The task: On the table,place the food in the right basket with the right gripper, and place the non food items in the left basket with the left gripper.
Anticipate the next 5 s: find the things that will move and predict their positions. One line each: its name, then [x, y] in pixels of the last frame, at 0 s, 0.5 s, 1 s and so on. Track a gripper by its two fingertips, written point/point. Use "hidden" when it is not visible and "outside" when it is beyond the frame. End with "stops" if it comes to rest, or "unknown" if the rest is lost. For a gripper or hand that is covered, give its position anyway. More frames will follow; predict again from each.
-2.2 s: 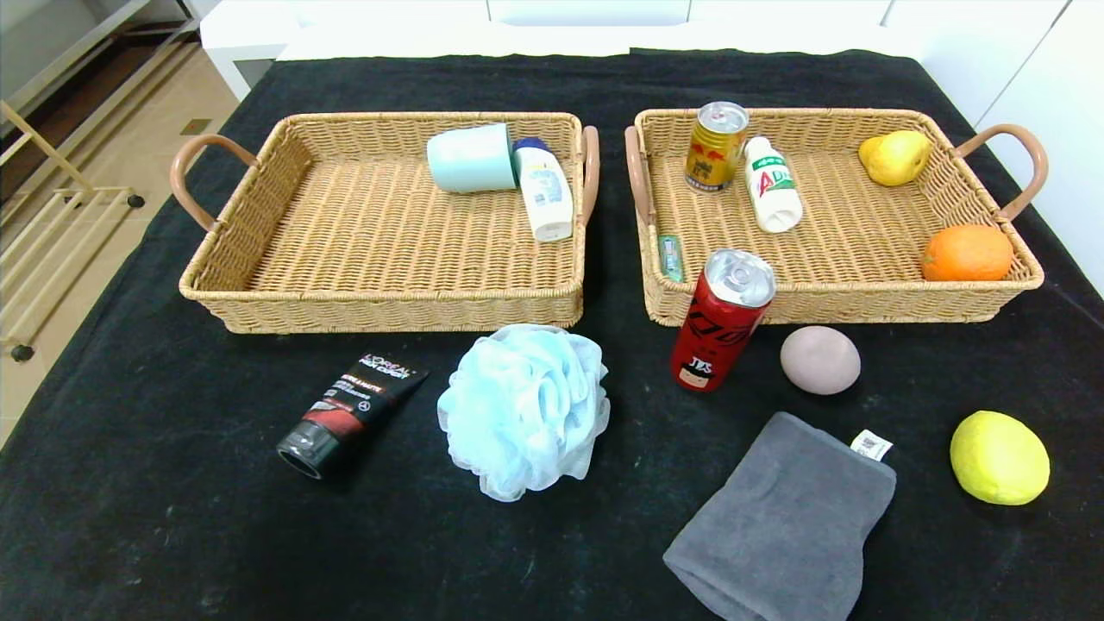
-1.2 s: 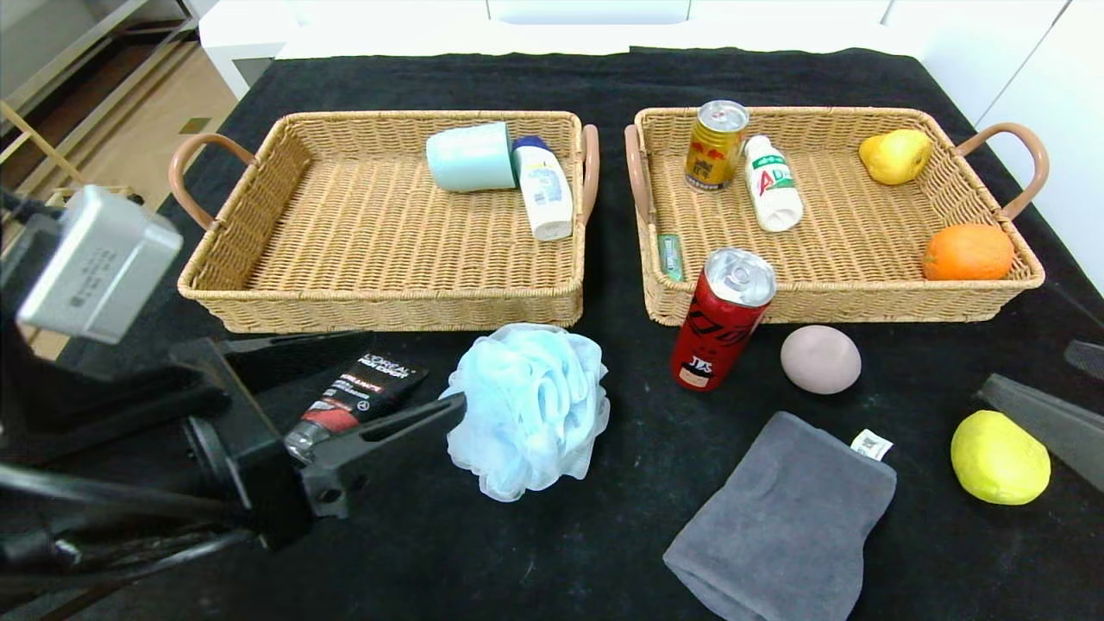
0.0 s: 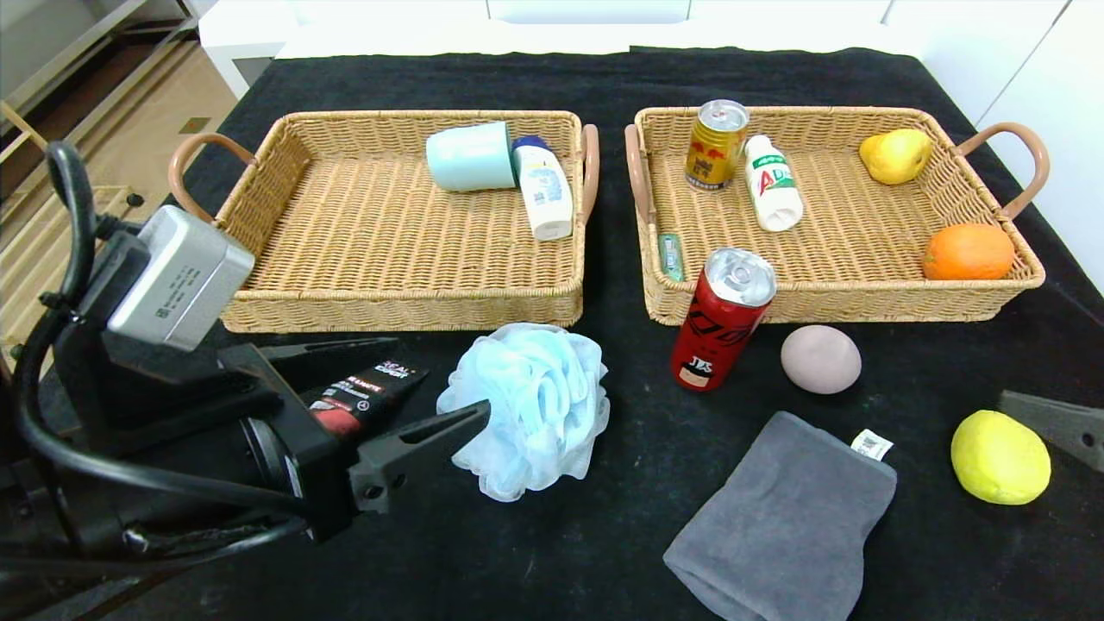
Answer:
yellow lemon: [999, 457] [999, 457] [999, 457] [998, 457] [997, 456] [996, 456] [995, 455] [1020, 428] [1016, 350] [989, 255] [914, 217]
right gripper: [999, 398]/[1097, 367] [975, 406]/[1054, 382] [951, 414]/[1012, 396] [936, 422]/[984, 408] [938, 430]/[985, 415] [940, 437]/[986, 422] [940, 440]/[987, 424] [960, 411]/[1008, 395] [957, 335]/[999, 318] [934, 244]/[968, 227] [871, 205]/[902, 195]

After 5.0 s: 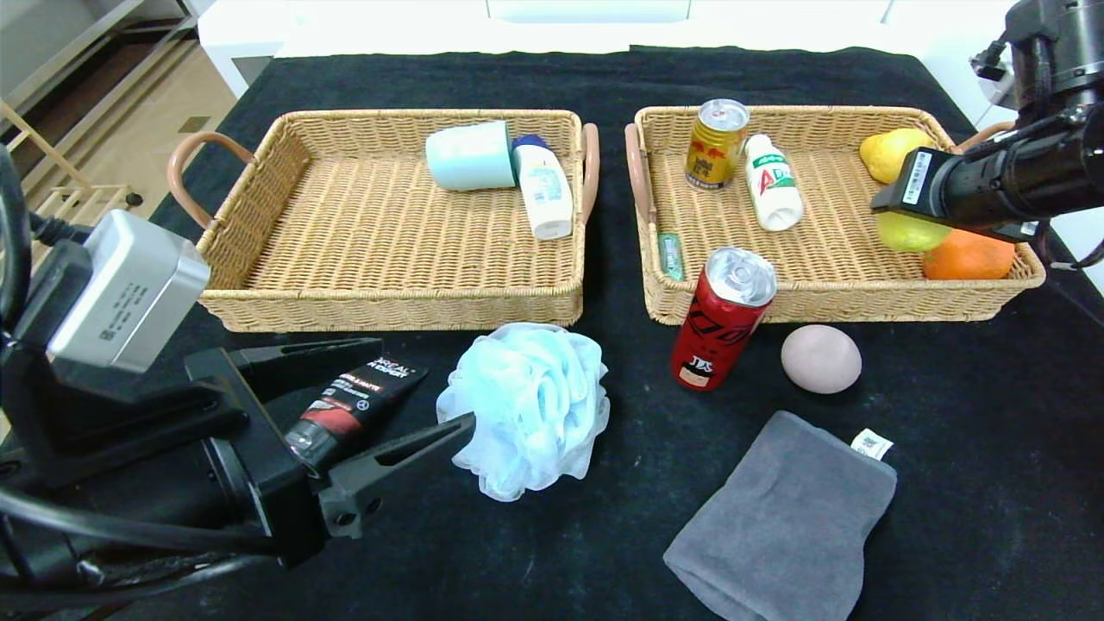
yellow lemon: [914, 217] [869, 210] stops
left gripper: [381, 342]/[474, 417] [376, 338]/[471, 416] [376, 338]/[471, 416] [370, 336]/[466, 416] stops
right gripper: [871, 205]/[902, 195] [834, 202]/[860, 189] [828, 209]/[857, 193] [823, 230]/[851, 214] [817, 251]/[846, 236] [811, 273]/[839, 257] [792, 305]/[824, 290] [774, 338]/[809, 322] [770, 360]/[805, 343] [788, 368]/[815, 348] [790, 369]/[816, 348]

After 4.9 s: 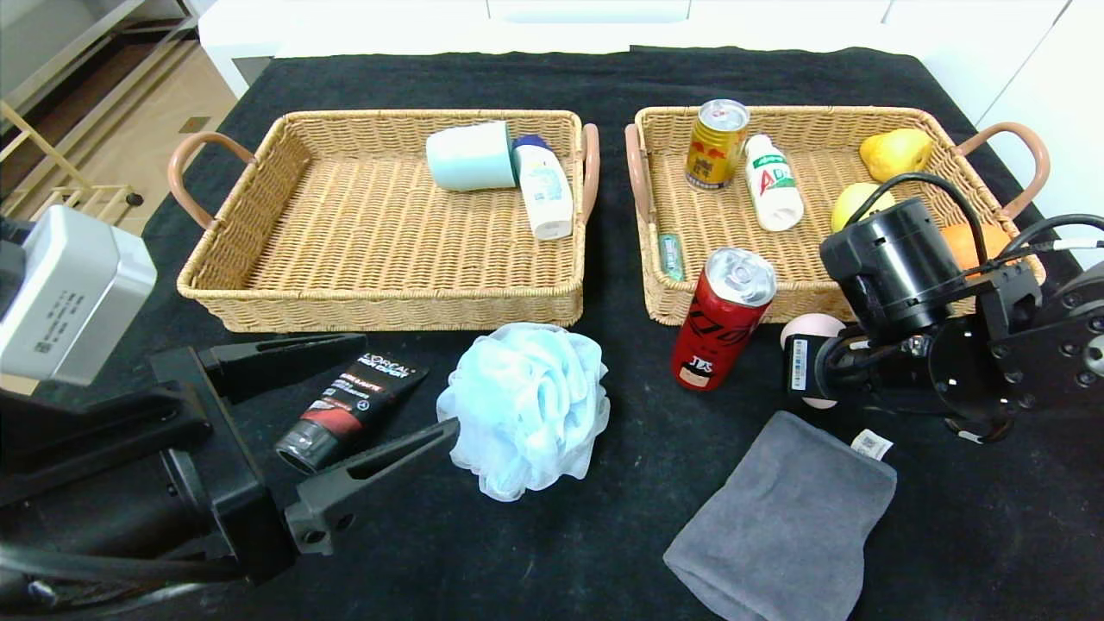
pale pink peach: [816, 361] [825, 356] [869, 333] [918, 244] [888, 191] [853, 175] [840, 186] [827, 202] [845, 269] stops
right gripper: [790, 369]/[816, 348] [799, 365]/[825, 344] [845, 345]/[868, 323] [891, 253]/[915, 233] [864, 195]/[888, 179] [821, 183]/[848, 168] [810, 192]/[836, 176] [793, 201]/[825, 182] [783, 200]/[818, 183] [785, 198]/[819, 181] [821, 261]/[868, 246]

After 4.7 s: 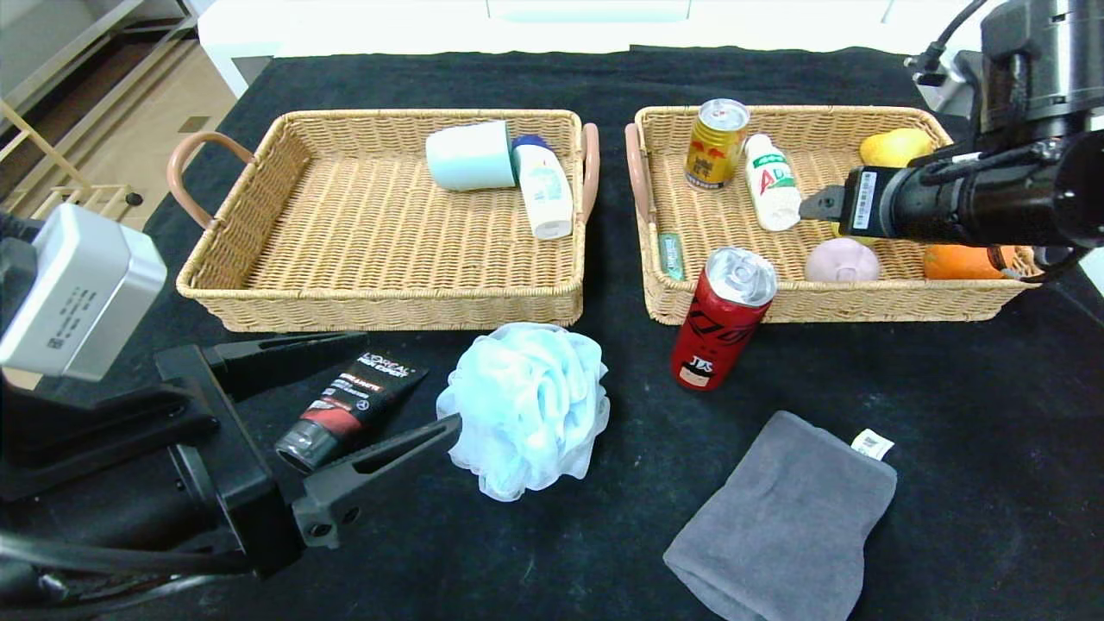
right gripper: [799, 209]/[830, 191] [838, 306]/[898, 291] [830, 392]/[909, 352] [768, 389]/[848, 346] [707, 387]/[786, 341] [685, 364]/[765, 322] [671, 342]/[753, 305] [663, 333]/[750, 301] [668, 328]/[747, 302] [677, 320]/[741, 302] [681, 323]/[744, 305]

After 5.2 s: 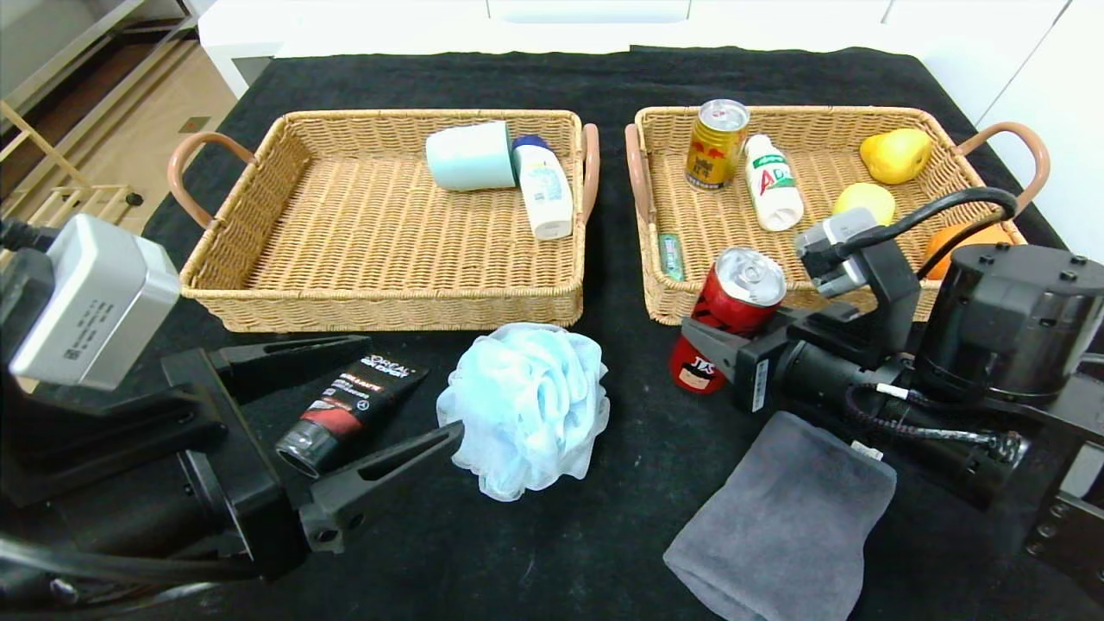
red cola can: [726, 321] [760, 288] [787, 170] [778, 159] [765, 164] [751, 171] [739, 179] [727, 188] stops
right gripper: [683, 326]/[747, 307] [711, 295]/[776, 276] [731, 174]/[799, 164] [728, 160]/[790, 151] [721, 164]/[777, 154] [718, 171]/[768, 160] [727, 187]/[781, 177] [736, 203]/[794, 194] [781, 252]/[845, 244] [834, 321]/[893, 307] [826, 390]/[874, 367]

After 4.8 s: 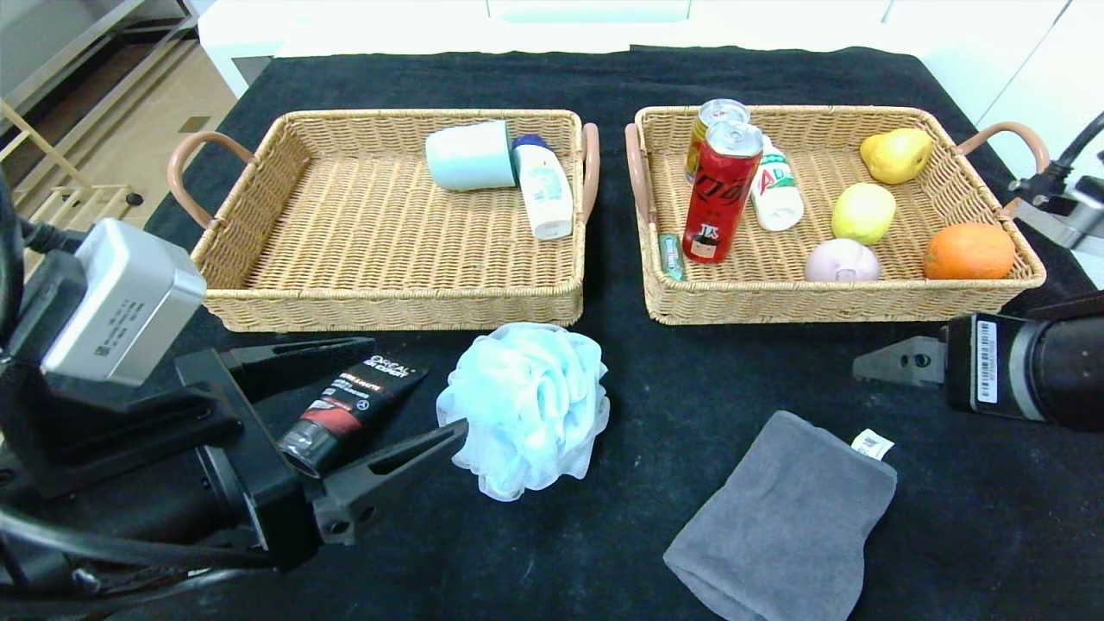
gray folded towel: [785, 524] [785, 524] [785, 524] [783, 528] [785, 530] [786, 529] [777, 521] [767, 513] [745, 506] [668, 514] [637, 514]
right gripper: [852, 367]/[907, 347] [788, 423]/[827, 398] [757, 474]/[788, 448] [762, 502]/[790, 473] [778, 498]/[790, 485] [781, 496]/[790, 486] [774, 486]/[783, 475] [767, 476]/[775, 465] [746, 470]/[754, 458] [667, 480]/[676, 468] [633, 476]/[642, 464]

